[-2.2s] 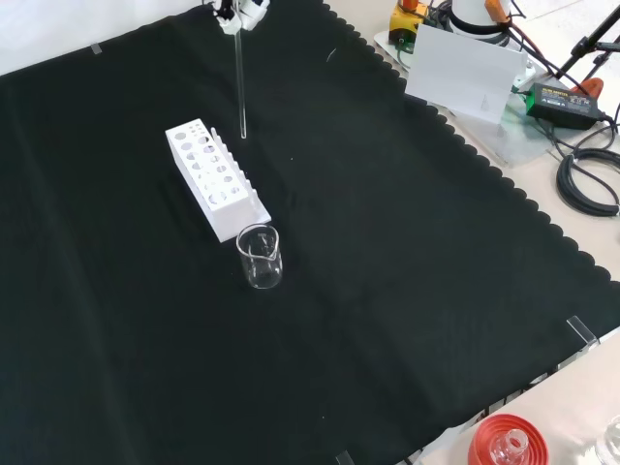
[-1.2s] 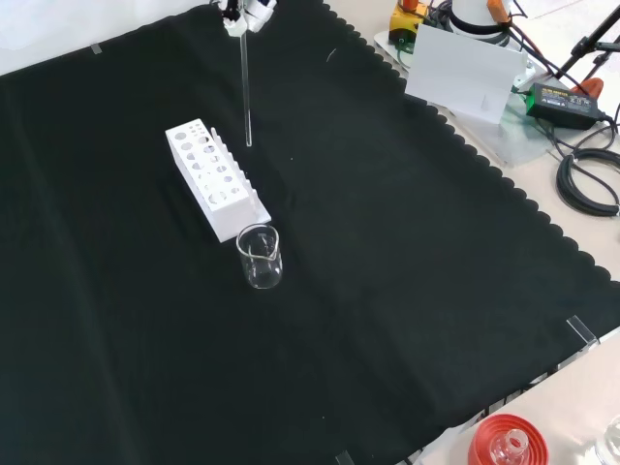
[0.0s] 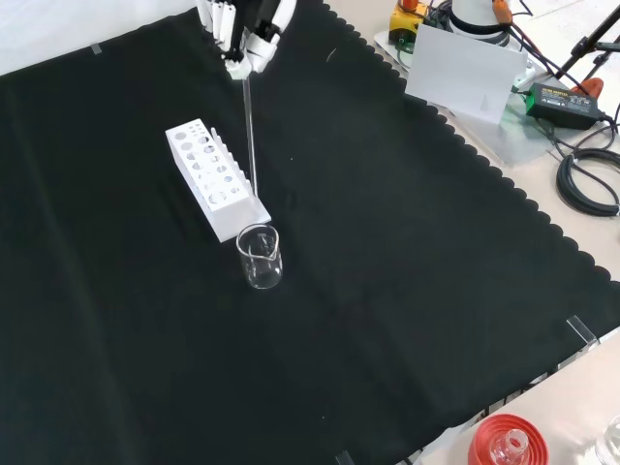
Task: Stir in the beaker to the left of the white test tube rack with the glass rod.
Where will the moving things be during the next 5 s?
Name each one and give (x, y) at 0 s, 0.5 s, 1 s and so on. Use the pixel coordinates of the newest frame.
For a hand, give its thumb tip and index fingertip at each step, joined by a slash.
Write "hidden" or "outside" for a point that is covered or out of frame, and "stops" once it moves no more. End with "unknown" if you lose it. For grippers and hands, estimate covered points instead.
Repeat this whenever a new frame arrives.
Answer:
glass rod: (249, 114) (254, 137) (256, 150) (252, 156) (248, 167) (254, 183) (259, 196) (253, 211) (244, 215) (251, 208) (252, 213)
white five-fingered robot hand: (250, 64)/(240, 74) (254, 88)/(245, 98) (256, 102)/(246, 113) (250, 108)/(241, 119) (246, 123)/(237, 133) (250, 141)/(242, 152) (255, 157)/(248, 168) (249, 173)/(241, 184) (239, 177)/(232, 188) (246, 171)/(239, 181) (247, 175)/(240, 186)

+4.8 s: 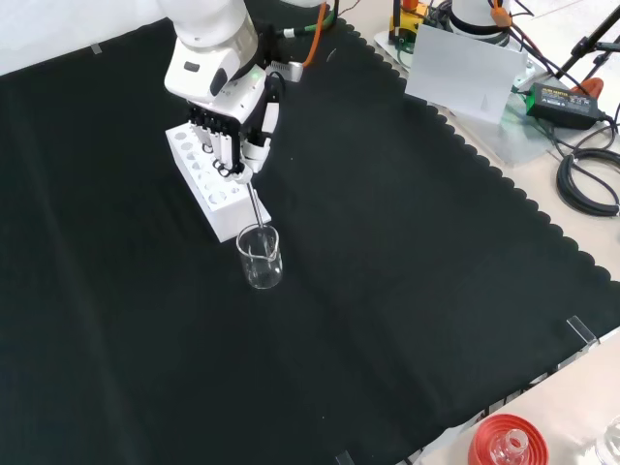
glass rod: (255, 204) (249, 225) (235, 216) (244, 206) (254, 209) (242, 222) (237, 217) (245, 206) (259, 213) (256, 223) (255, 219)
white five-fingered robot hand: (250, 167)/(243, 177) (243, 187)/(235, 199) (230, 179)/(222, 191) (238, 168)/(232, 179) (248, 172)/(241, 183) (236, 184)/(228, 196) (231, 180)/(223, 192) (239, 169)/(233, 180) (255, 175)/(248, 187) (252, 185)/(245, 197) (250, 181)/(244, 193)

